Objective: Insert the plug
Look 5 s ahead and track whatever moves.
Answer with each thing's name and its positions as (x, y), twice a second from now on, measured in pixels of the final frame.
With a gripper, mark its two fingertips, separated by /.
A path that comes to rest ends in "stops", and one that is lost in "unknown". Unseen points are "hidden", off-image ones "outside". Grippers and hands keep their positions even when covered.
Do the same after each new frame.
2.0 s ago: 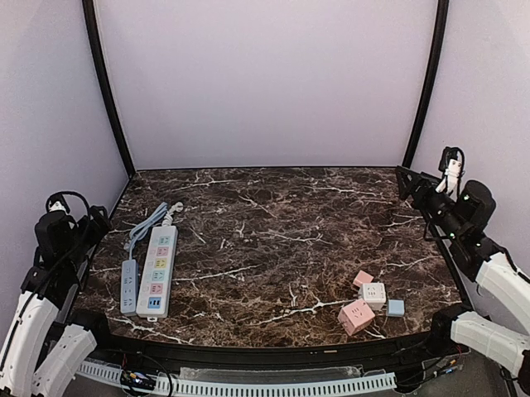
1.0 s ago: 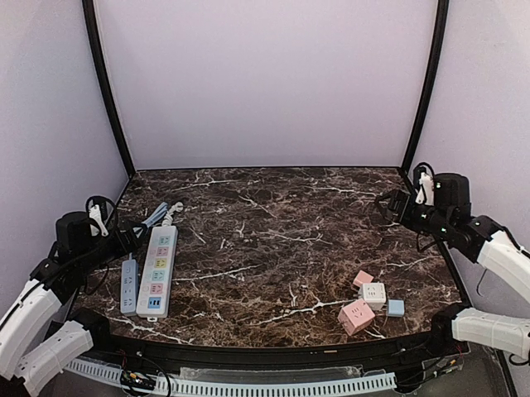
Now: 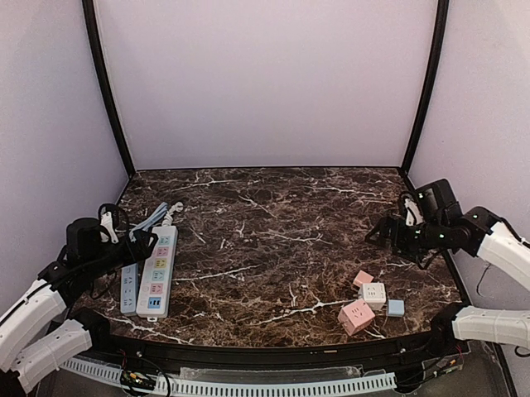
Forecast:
white power strip with coloured sockets: (157, 271) (157, 271) (157, 271) (157, 271) (161, 269) (182, 264) (214, 253) (219, 252) stops
white cube plug adapter: (373, 295) (373, 295) (373, 295) (373, 295) (373, 295) (373, 295) (373, 295) (372, 295) (371, 294) (360, 271) (330, 269)
robot's left gripper: (135, 246)/(158, 238) (139, 254)/(166, 248) (141, 257)/(171, 252) (145, 261)/(175, 257) (150, 261)/(174, 259) (171, 254)/(195, 255) (207, 241)/(231, 245) (215, 239)/(239, 243) (216, 239)/(245, 244) (211, 233)/(241, 238) (202, 240)/(230, 246)
robot's right gripper: (366, 239)/(392, 251) (356, 266)/(384, 274) (348, 281)/(378, 285) (345, 286)/(377, 286) (355, 283)/(389, 281) (354, 288)/(388, 286) (354, 292)/(385, 290) (357, 291)/(381, 290) (359, 288)/(379, 288) (353, 261)/(373, 262) (319, 257)/(337, 257)

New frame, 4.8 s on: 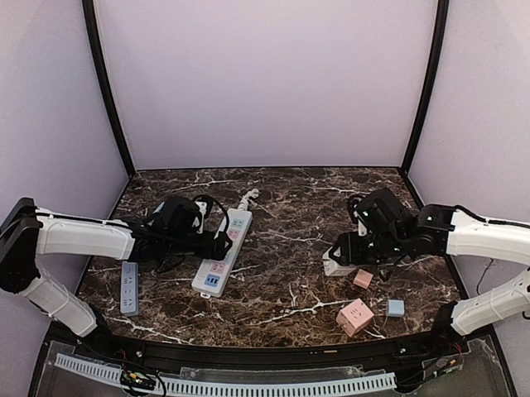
white cube plug adapter: (338, 262) (313, 284) (305, 285) (299, 286) (299, 285) (299, 285) (299, 285) (299, 284) (298, 283) (293, 281) (288, 280)
robot's left gripper: (203, 238)/(231, 244) (206, 247)/(230, 256) (210, 250)/(233, 262) (213, 252)/(235, 265) (234, 252)/(252, 275) (268, 267)/(281, 296) (283, 270)/(295, 300) (286, 273)/(298, 300) (291, 279)/(297, 296) (291, 280)/(297, 298) (284, 277)/(286, 296)
robot's right gripper: (331, 254)/(350, 254) (303, 278)/(322, 276) (286, 277)/(310, 275) (277, 272)/(309, 268) (292, 235)/(325, 229) (328, 225)/(358, 219) (329, 224)/(358, 217) (327, 227)/(356, 219) (326, 228)/(355, 220) (323, 235)/(349, 222) (319, 246)/(335, 223)

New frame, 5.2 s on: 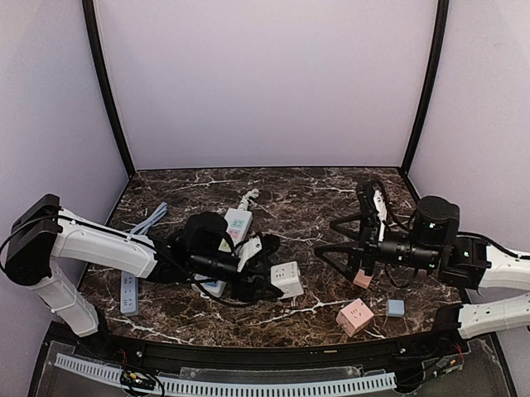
white cube plug adapter: (287, 280) (279, 273) (271, 266) (265, 270) (262, 272) (261, 272) (259, 271) (249, 260) (235, 253) (261, 238) (290, 237)
robot's left gripper: (280, 275)/(281, 293) (273, 269)/(273, 287) (267, 264)/(266, 282) (261, 267)/(256, 287) (260, 269)/(254, 290) (260, 269)/(254, 290) (258, 256)/(253, 291) (219, 239)/(229, 270) (177, 236)/(205, 247) (188, 245)/(218, 256) (205, 252)/(234, 262)
robot's right gripper: (316, 251)/(330, 225) (301, 266)/(310, 237) (274, 277)/(286, 245) (268, 283)/(278, 250) (263, 287)/(269, 259) (262, 288)/(266, 267) (257, 285)/(264, 266) (247, 273)/(257, 255) (232, 267)/(242, 248) (265, 240)/(279, 225) (287, 245)/(302, 230)

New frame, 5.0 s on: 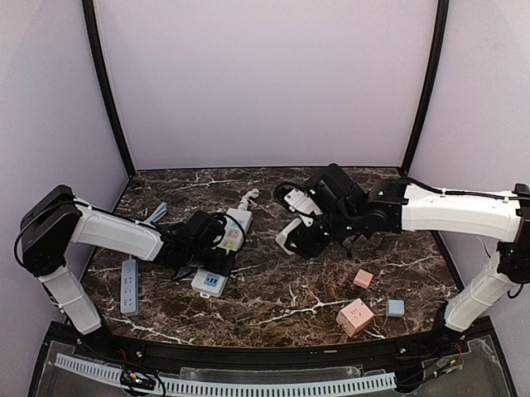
white power strip with coloured sockets: (223, 251) (226, 251) (252, 276) (255, 280) (256, 283) stops
white cube plug adapter: (292, 237) (295, 235) (310, 246) (307, 247) (301, 247) (295, 247) (291, 247) (289, 246) stops
robot's left gripper: (205, 253)/(234, 263) (213, 255)/(237, 264) (237, 276)/(257, 291) (241, 281)/(263, 303) (227, 249)/(256, 267) (196, 244)/(227, 255) (196, 240)/(227, 250) stops
robot's right gripper: (287, 245)/(302, 230) (290, 242)/(305, 228) (302, 251)/(318, 239) (307, 259)/(324, 248) (287, 259)/(304, 248) (288, 258)/(303, 247) (283, 259)/(298, 249) stops

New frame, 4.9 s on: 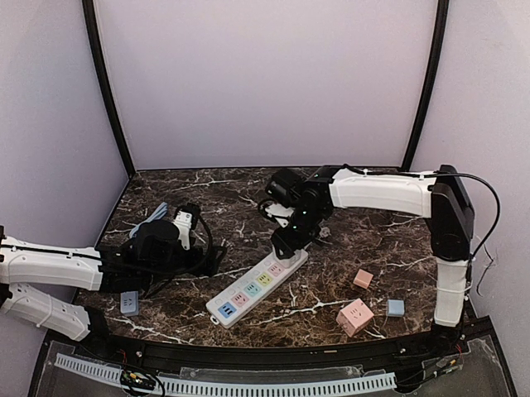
white power strip with coloured sockets: (258, 285) (257, 285) (257, 285) (255, 282) (253, 280) (260, 276) (269, 270) (274, 267) stops
white cube plug adapter: (287, 246) (287, 246) (288, 247) (287, 248) (285, 247) (292, 245) (301, 242) (307, 241) stops
robot's left gripper: (196, 240)/(226, 250) (195, 240)/(225, 249) (194, 240)/(225, 249) (195, 239)/(225, 248) (194, 239)/(224, 248) (194, 239)/(224, 248) (194, 239)/(224, 248) (194, 239)/(224, 248) (194, 239)/(224, 248) (207, 242)/(233, 255) (270, 264)/(290, 289)
robot's right gripper: (280, 256)/(295, 246) (281, 258)/(296, 248) (281, 258)/(296, 248) (280, 262)/(296, 252) (280, 260)/(296, 250) (292, 250)/(308, 241) (301, 248)/(317, 239) (303, 256)/(326, 241) (310, 252)/(339, 236) (335, 267)/(367, 256) (337, 248)/(369, 240)

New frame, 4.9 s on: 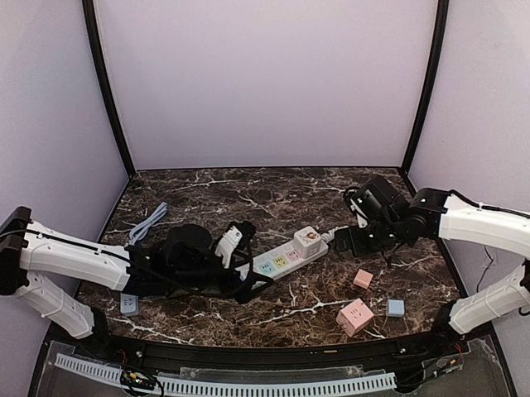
large pink cube plug adapter: (354, 318) (354, 317) (355, 317) (356, 316) (355, 315) (349, 314) (339, 311) (312, 306) (292, 302) (277, 300) (268, 298)
robot's left gripper: (250, 259)/(271, 281) (322, 290)/(339, 323) (338, 297)/(356, 328) (344, 304)/(360, 332) (345, 306)/(360, 332) (350, 306)/(361, 325) (331, 308)/(341, 329) (308, 299)/(317, 322) (290, 288)/(295, 312) (278, 290)/(279, 315) (268, 289)/(268, 314)
robot's right gripper: (335, 248)/(367, 241) (353, 227)/(384, 223) (364, 218)/(394, 215) (363, 220)/(394, 216) (363, 221)/(393, 217) (362, 224)/(393, 219) (356, 223)/(384, 217) (330, 230)/(350, 217) (314, 246)/(323, 216) (295, 296)/(291, 260) (276, 312)/(273, 278)

